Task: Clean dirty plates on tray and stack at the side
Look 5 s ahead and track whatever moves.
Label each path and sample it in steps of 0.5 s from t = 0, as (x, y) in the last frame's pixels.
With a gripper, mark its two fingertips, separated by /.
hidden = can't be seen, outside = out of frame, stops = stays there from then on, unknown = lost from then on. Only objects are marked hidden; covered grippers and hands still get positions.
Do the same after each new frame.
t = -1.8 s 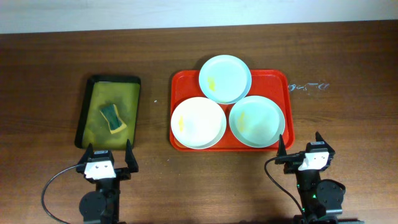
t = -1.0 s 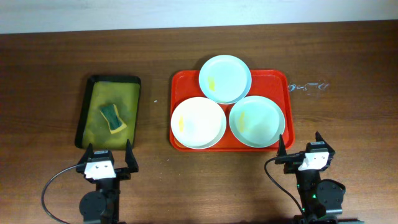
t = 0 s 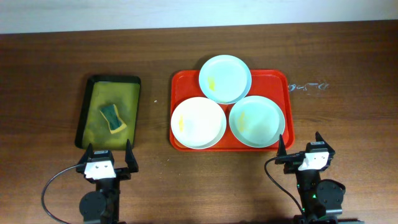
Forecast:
green and yellow sponge: (113, 118) (113, 118) (113, 118) (113, 118) (113, 118) (113, 118) (113, 118) (113, 119) (103, 101) (100, 106) (144, 112)
robot's left gripper: (92, 144)/(127, 140) (103, 140)/(137, 141) (120, 131)/(154, 147) (96, 97)/(133, 101) (82, 126)/(109, 108) (93, 129)/(113, 114) (98, 125)/(117, 113) (111, 123)/(114, 121) (101, 100)/(101, 100) (101, 120)/(101, 120) (120, 100)/(120, 100)

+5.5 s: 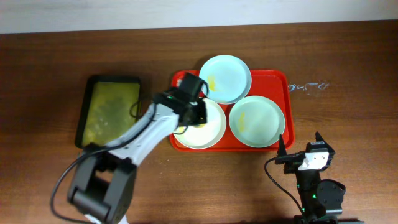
robot's left gripper: (198, 115)/(198, 115) (172, 108)/(202, 104) (120, 125)/(153, 113) (122, 132)/(155, 121) (122, 131)/(155, 120) (123, 130)/(155, 119) (123, 129)/(155, 118) (123, 129)/(155, 118) (123, 129)/(155, 118) (144, 120)/(163, 113) (181, 120)/(198, 119)
robot's right gripper: (281, 135)/(315, 131) (281, 135)/(315, 131) (268, 139)/(299, 131) (259, 154)/(283, 129) (234, 111)/(256, 107) (212, 117)/(231, 117) (211, 118)/(229, 117) (209, 121)/(226, 120) (212, 124)/(229, 122) (224, 126)/(225, 126) (224, 125)/(224, 125)

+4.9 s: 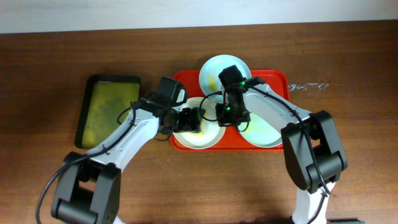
green and yellow sponge: (198, 120) (197, 121) (192, 121) (190, 120) (189, 119) (185, 124) (164, 128) (129, 128) (123, 128) stops
white plate: (198, 123) (198, 123) (198, 123) (198, 123) (198, 123) (197, 123) (202, 113) (213, 94) (247, 81) (288, 70) (317, 96)
robot's left gripper: (179, 125)/(200, 123) (192, 114)/(202, 113) (188, 118)/(188, 118) (190, 111)/(190, 111) (172, 116)/(172, 116) (187, 123)/(187, 123) (168, 109)/(168, 109) (122, 119)/(122, 119) (114, 121)/(114, 121) stops
robot's right gripper: (224, 125)/(224, 125) (224, 124)/(224, 124) (224, 124)/(224, 124) (224, 124)/(224, 124) (223, 123)/(223, 123) (223, 123)/(223, 123) (228, 119)/(229, 119) (224, 81)/(224, 81) (211, 80)/(212, 79) (319, 73)/(319, 73) (344, 96)/(353, 101)

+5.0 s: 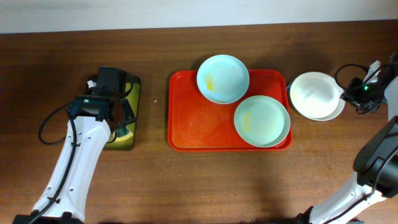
green and yellow sponge: (123, 128) (123, 127) (123, 127) (145, 116) (185, 106) (194, 110) (188, 106) (186, 109) (180, 110) (143, 108) (105, 116)
light blue plate: (223, 79) (223, 79) (223, 83) (207, 101) (200, 111) (200, 111) (199, 110) (199, 110) (202, 102) (207, 84) (222, 76)
robot's left gripper: (115, 120)/(115, 120) (115, 120)/(115, 120) (117, 119)/(117, 119) (126, 111)/(126, 111) (198, 103)/(198, 103) (176, 99)/(176, 99) (183, 108)/(183, 108) (195, 104)/(195, 104) (168, 105)/(168, 105) (107, 105)/(107, 105) (97, 108)/(97, 108)
robot's right gripper: (344, 96)/(353, 101) (276, 63)/(288, 64) (243, 78)/(245, 77) (231, 98)/(232, 98) (223, 107)/(224, 107) (223, 107)/(224, 106) (223, 106)/(223, 105) (222, 106)/(223, 106) (222, 103)/(222, 103) (236, 59)/(236, 59) (223, 64)/(223, 64)

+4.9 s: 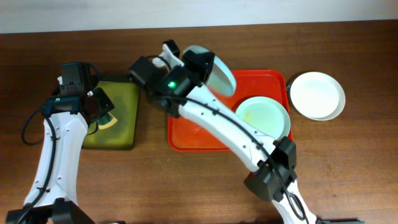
green and yellow sponge: (105, 116) (106, 115) (107, 114) (107, 114) (109, 114) (113, 113) (135, 115) (163, 118) (190, 121) (163, 114) (136, 107)
light blue plate: (210, 70) (292, 87) (321, 90) (314, 89) stops
pale green plate: (262, 122) (262, 122) (262, 122) (262, 122) (255, 122) (241, 122) (228, 122) (215, 121) (202, 121) stops
robot's left gripper: (97, 108)/(97, 108) (99, 108)/(99, 108) (99, 107)/(99, 107) (99, 107)/(99, 107) (99, 107)/(99, 107) (103, 105)/(103, 105) (142, 102)/(142, 102) (195, 112)/(195, 112) (179, 117)/(179, 117) (194, 123)/(194, 123) (166, 99)/(166, 99)
robot's right gripper: (210, 55)/(210, 55) (355, 85)/(356, 85) (339, 97)/(344, 100) (289, 79)/(299, 80) (270, 113)/(283, 108) (246, 117)/(272, 116) (255, 123)/(255, 123) (229, 119)/(229, 119) stops

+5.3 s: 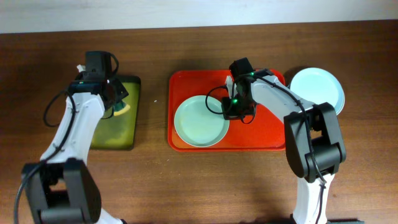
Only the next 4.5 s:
green and yellow sponge: (120, 103) (115, 113) (113, 116) stops
pale green plate: (201, 121) (218, 102) (213, 85) (217, 88) (274, 83) (328, 79) (317, 95) stops
robot's left gripper: (112, 95)/(112, 95) (96, 114)/(120, 96) (99, 115)/(123, 97) stops
robot's right gripper: (228, 119)/(228, 119) (238, 96)/(238, 96) (228, 76)/(228, 76) (204, 85)/(204, 85) (246, 79)/(246, 79) (355, 91)/(355, 91) (332, 97)/(355, 114) (302, 120)/(335, 130) (287, 151)/(320, 156) (272, 140)/(304, 132)

